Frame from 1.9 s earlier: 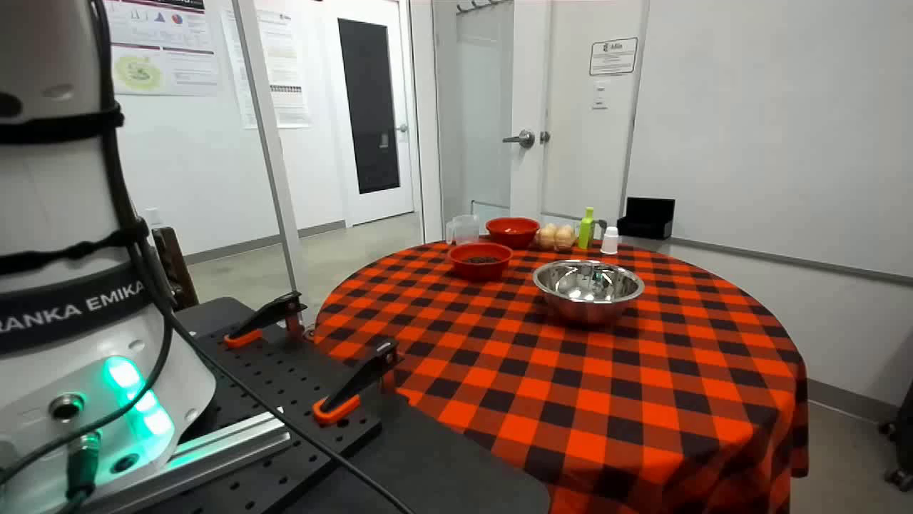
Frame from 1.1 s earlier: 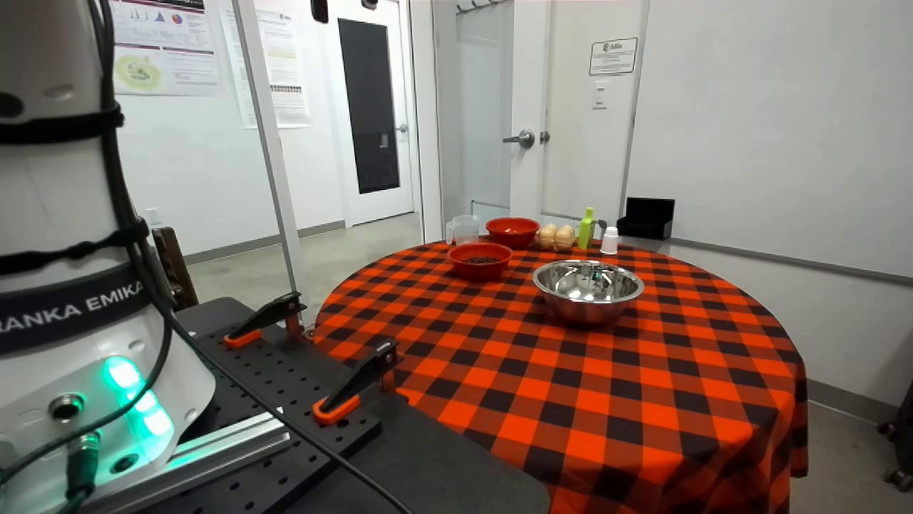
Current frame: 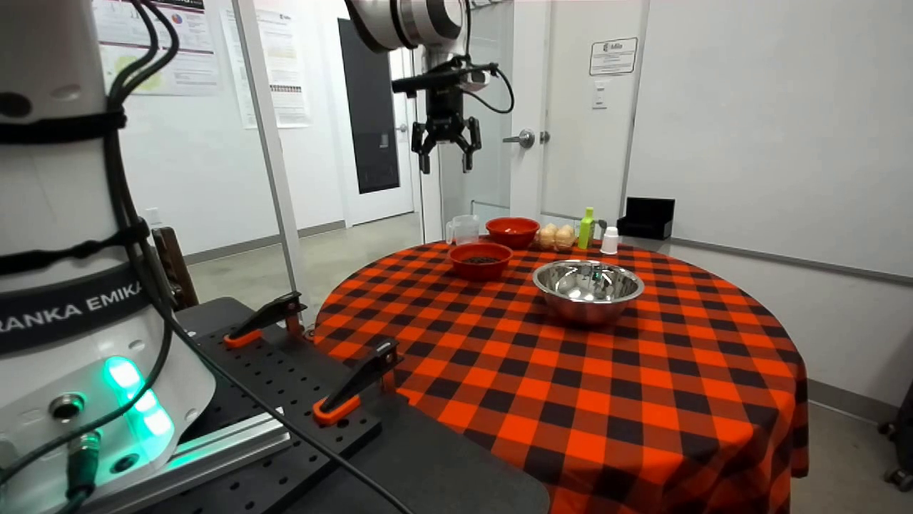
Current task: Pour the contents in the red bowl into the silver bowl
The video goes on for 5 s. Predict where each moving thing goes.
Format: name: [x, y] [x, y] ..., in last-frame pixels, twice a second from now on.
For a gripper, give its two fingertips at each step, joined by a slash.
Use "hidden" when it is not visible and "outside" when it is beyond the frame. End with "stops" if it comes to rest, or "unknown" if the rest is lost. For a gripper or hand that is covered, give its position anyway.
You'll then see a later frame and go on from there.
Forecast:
red bowl: [481, 261] [481, 261] [481, 261] [481, 261] [481, 261] [481, 261] [482, 261] [505, 262] [522, 259] [528, 246] [533, 224]
dark beans: [481, 260] [481, 260] [481, 260] [481, 260] [481, 260] [481, 260] [482, 260] [505, 260] [522, 259] [528, 247] [532, 226]
gripper: [466, 172]/[429, 174] [468, 220]/[433, 223] [472, 244]/[438, 251] [475, 249]/[442, 255] [468, 262]/[447, 266] [458, 267]/[454, 267] [460, 265]/[456, 266] [481, 263]/[477, 264] [498, 256]/[494, 257] [504, 246]/[500, 247] [506, 222]/[502, 223]

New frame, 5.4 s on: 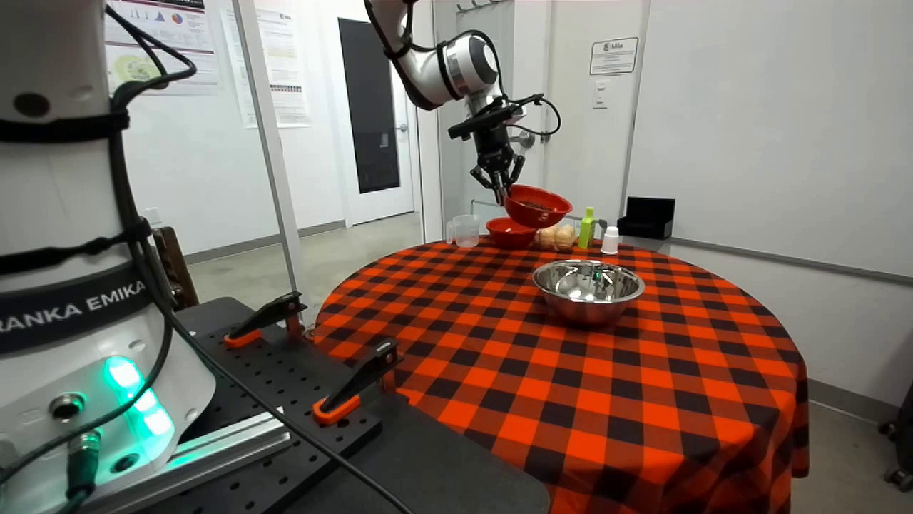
red bowl: [536, 207] [560, 226] [562, 240] [559, 240] [565, 229] [564, 222] [561, 218] [562, 218] [564, 220] [558, 222] [546, 226]
dark beans: [535, 208] [557, 230] [560, 245] [559, 250] [564, 242] [562, 239] [558, 237] [561, 239] [564, 241] [561, 245] [556, 248]
gripper: [509, 204]/[505, 205] [532, 221]/[527, 221] [536, 231]/[531, 231] [533, 227]/[529, 225] [542, 214]/[538, 212] [544, 200]/[541, 197] [541, 192]/[538, 189] [545, 192]/[542, 188] [548, 191]/[544, 187] [543, 197]/[539, 193] [527, 204]/[523, 202]

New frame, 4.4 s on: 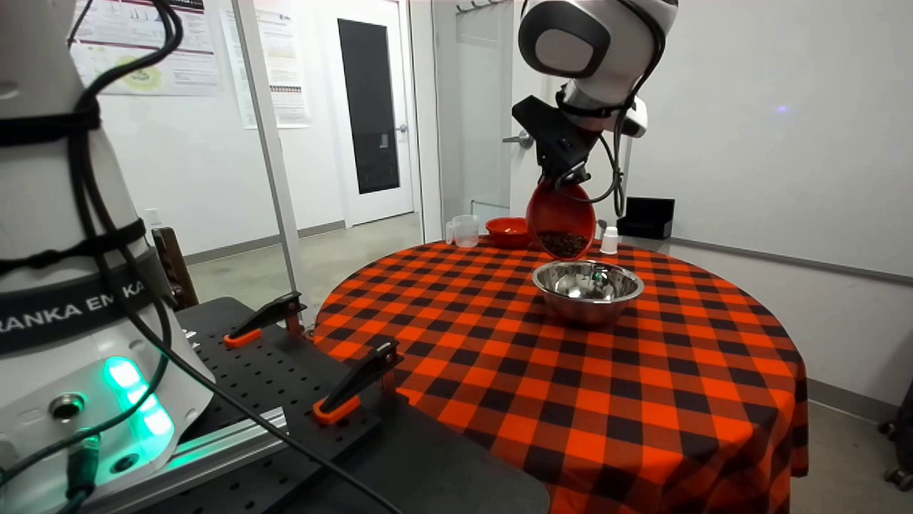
red bowl: [561, 221] [549, 225] [537, 225] [525, 225] [512, 224] [488, 223] [496, 250] [502, 266] stops
dark beans: [562, 244] [557, 248] hidden hidden hidden hidden hidden [518, 267] stops
gripper: [545, 194]/[542, 191] [530, 203]/[525, 201] [530, 212]/[526, 210] [528, 215]/[523, 214] [482, 212]/[477, 213] [460, 214]/[455, 215] [469, 245]/[465, 246] [479, 262]/[475, 264] [479, 268]/[473, 271] [487, 261]/[462, 270] [499, 239]/[464, 244]

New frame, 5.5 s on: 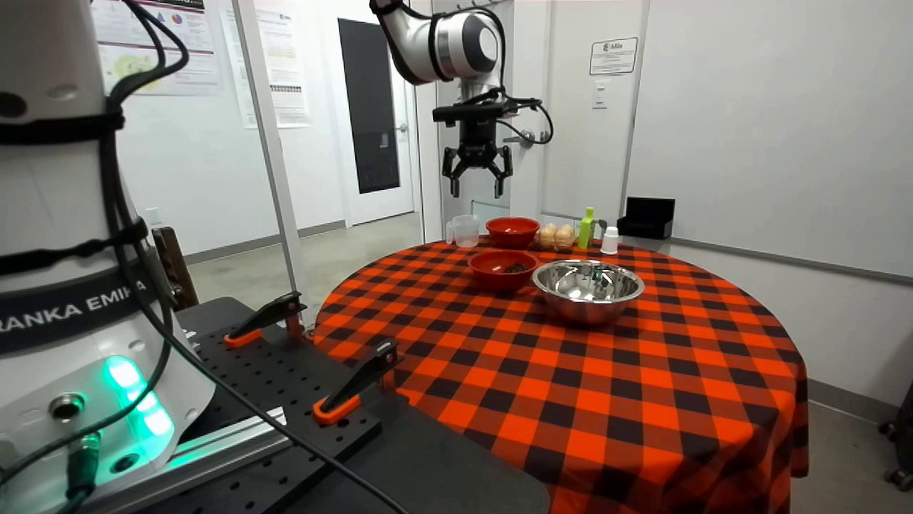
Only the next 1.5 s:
gripper: [497, 198]/[459, 198] [485, 166]/[441, 164] [476, 132]/[431, 127] [470, 123]/[426, 118]

